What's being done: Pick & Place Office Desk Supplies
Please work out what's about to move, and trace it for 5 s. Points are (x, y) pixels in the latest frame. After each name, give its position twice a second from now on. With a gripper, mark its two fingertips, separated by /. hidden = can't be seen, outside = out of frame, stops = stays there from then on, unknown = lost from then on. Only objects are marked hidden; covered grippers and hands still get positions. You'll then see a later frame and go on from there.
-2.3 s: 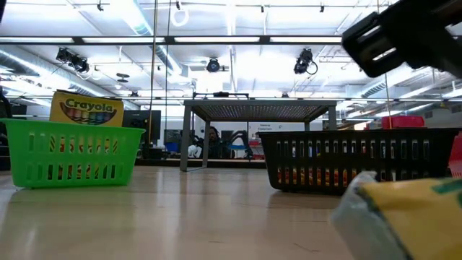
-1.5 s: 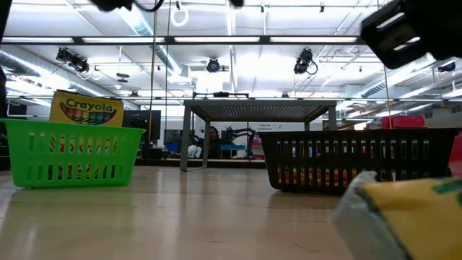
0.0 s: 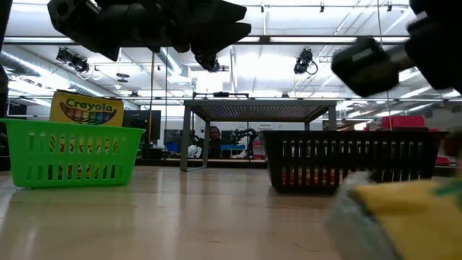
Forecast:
Crayola box with blue and green back: hidden hidden hidden (292, 63) (257, 54) (236, 47) (235, 58) (219, 41) (198, 42) (182, 44) (172, 43)
yellow Crayola box with red label: (410, 225) (406, 227) (401, 229) (397, 231) stops
robot's left gripper: (251, 26)/(245, 11) (252, 13)/outside (252, 17)/outside (251, 60)/(252, 39) (250, 67)/(253, 47) (247, 72)/(249, 67) (244, 82)/(246, 79) (238, 62)/(237, 56) (206, 65)/(203, 58) (202, 62)/(201, 56) (199, 62)/(198, 55)
robot's right gripper: outside (406, 14)/(406, 15) (316, 17)/(316, 17) (291, 37)/(291, 37) (262, 31)/(262, 31) (240, 21)/(240, 20) (240, 15)/(243, 7) outside outside outside/(238, 17) (239, 2)/(238, 3)

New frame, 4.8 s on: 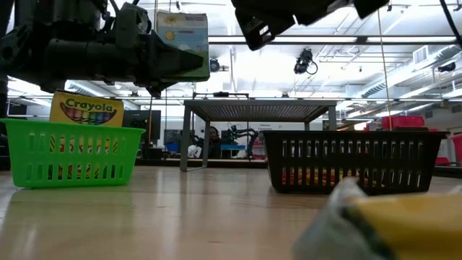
yellow Crayola crayon box: (84, 135) (84, 135) (84, 135) (84, 135) (83, 135) (82, 132) (83, 125) (82, 125) (82, 121) (86, 121) (89, 120)
Crayola box with blue and green back: (182, 47) (157, 38) (130, 35) (108, 40) (100, 39) (96, 38) (100, 52) (108, 53) (105, 68) (102, 85) (99, 102)
robot's left gripper: (202, 66)/(202, 60) (184, 58)/(184, 51) (153, 73)/(153, 65) (131, 68)/(129, 58) (126, 78)/(123, 67) (122, 64)/(115, 52) (123, 83)/(118, 71) (129, 87)/(129, 82) (121, 109)/(119, 106) (127, 98)/(124, 87) (140, 44)/(139, 29)
robot's right gripper: outside (238, 9)/(238, 10) (241, 17)/(241, 17) (242, 21)/(242, 21) outside outside outside stops

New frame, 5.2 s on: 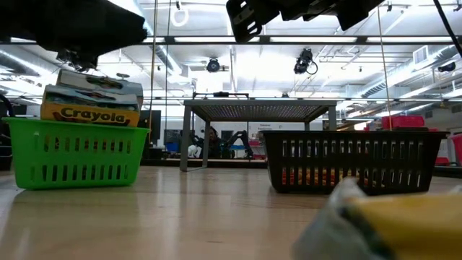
green plastic basket: (76, 155) (76, 155) (82, 155) (108, 155) (117, 155) (119, 155) (120, 155) (120, 155) (110, 155) stops
black plastic basket: (351, 162) (351, 162) (351, 162) (351, 162) (351, 162) (351, 162) (344, 157) (336, 152) (305, 160) stops
yellow Crayola crayon box: (90, 120) (90, 120) (96, 121) (121, 126) (133, 127) (138, 128) (139, 129) (139, 129) (126, 129) (124, 132) (123, 134)
Crayola box with blue and green back: (98, 108) (98, 110) (102, 113) (118, 123) (127, 127) (130, 129) (130, 129) (130, 129) (118, 131) (113, 134) (113, 135)
small yellow carton: hidden hidden hidden hidden (103, 137) (102, 137) (102, 137) (102, 137) (92, 137) stops
red and yellow packet: (325, 177) (325, 177) (325, 177) (325, 177) (325, 177) (325, 177) (322, 174) (318, 170) (288, 175) stops
robot's left gripper: (147, 33)/(143, 22) (116, 22)/(116, 22) (84, 93)/(84, 93) (113, 127)/(113, 127) (147, 98)/(147, 98) (171, 49)/(171, 49) outside outside outside stops
robot's right gripper: outside outside outside outside (228, 36)/(228, 37) (241, 71)/(241, 71) (224, 123)/(224, 123) (178, 147)/(178, 147) (159, 121)/(159, 121) (153, 108)/(153, 108) (158, 119)/(158, 119)

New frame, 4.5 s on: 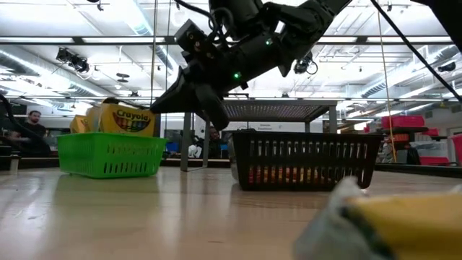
yellow Crayola box with red label: (397, 231) (397, 231) (397, 231) (397, 231) (397, 231) (380, 209) (285, 35) (199, 57) (179, 74) stops
robot's right gripper: (153, 108)/(153, 108) (158, 119)/(158, 119) (203, 107)/(203, 107) (404, 72)/(363, 79) outside/(408, 154) outside/(429, 252) (329, 88)/(306, 89) (215, 70)/(213, 67) (191, 86)/(189, 84) (195, 88)/(192, 87) (197, 90)/(193, 88)

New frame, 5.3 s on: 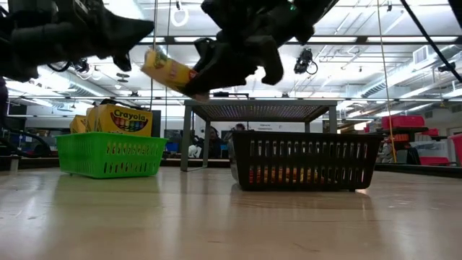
black plastic basket: (304, 160) (304, 160) (304, 160) (304, 160) (304, 160) (304, 160) (304, 160) (303, 160) (299, 152) (281, 156) (265, 160)
Crayola box with blue and green back: (113, 135) (111, 136) (109, 137) (108, 137) (107, 137) (106, 137) (106, 137) (106, 137) (106, 137) (109, 132) (111, 123)
yellow Crayola box with red label: (175, 75) (153, 90) (130, 105) (121, 119) (123, 132) (124, 145) (124, 147) (124, 147) (124, 147) (125, 145) (123, 140)
small yellow carton: (92, 137) (92, 137) (92, 137) (92, 137) (92, 137) (92, 137) (92, 137) (92, 137) (92, 137) (97, 132) (101, 123)
red and yellow packet: (287, 175) (287, 175) (287, 175) (287, 175) (287, 175) (287, 175) (287, 175) (285, 175) (280, 167) (266, 170) (252, 173)
robot's left gripper: (154, 24)/(154, 24) (163, 50)/(163, 50) (164, 51)/(164, 51) (163, 49)/(163, 49) (163, 48)/(163, 48) (163, 50)/(163, 50) (163, 47)/(163, 47) (163, 47)/(163, 47) (163, 46)/(162, 46) (162, 45)/(162, 45) (161, 38)/(161, 38)
robot's right gripper: (185, 89)/(182, 88) (153, 99)/(150, 97) (132, 121)/(130, 119) (133, 124)/(131, 120) (135, 130)/(133, 119) (144, 102)/(138, 92) (161, 130)/(152, 118) (166, 147)/(157, 137) (159, 143)/(152, 136) (158, 153)/(154, 148) (157, 149)/(156, 148)

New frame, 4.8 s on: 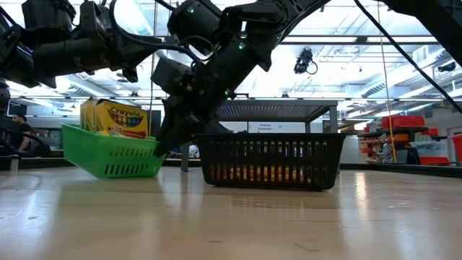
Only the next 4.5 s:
green plastic basket: (113, 152) (116, 142) (123, 132) (157, 79) (192, 52) (218, 66) (224, 74) (235, 79) (245, 84) (254, 86)
black plastic basket: (269, 160) (260, 160) stops
yellow Crayola crayon box: (123, 130) (121, 119) (126, 106) (158, 54) (193, 30) (216, 51) (222, 60) (234, 70) (244, 76) (253, 79)
Crayola box with blue and green back: (111, 129) (111, 115) (115, 102) (149, 52) (186, 32) (213, 52) (220, 62) (232, 71) hidden hidden
yellow Crayola box with red label: (125, 144) (122, 135) (128, 125) (159, 69) (193, 44) (218, 61) (224, 70) (235, 76) (245, 82) (254, 85)
small yellow carton: (100, 128) (102, 115) (104, 100) hidden hidden hidden hidden hidden hidden hidden
red and yellow packet: (257, 173) (247, 174) stops
robot's right gripper: (157, 152)/(156, 151) (154, 137)/(154, 137) (166, 126)/(165, 125) (193, 79)/(193, 78) (222, 44)/(222, 44) (238, 59)/(238, 59) (242, 68)/(242, 67) (252, 69)/(252, 69) (268, 80)/(268, 80) (271, 81)/(271, 81)

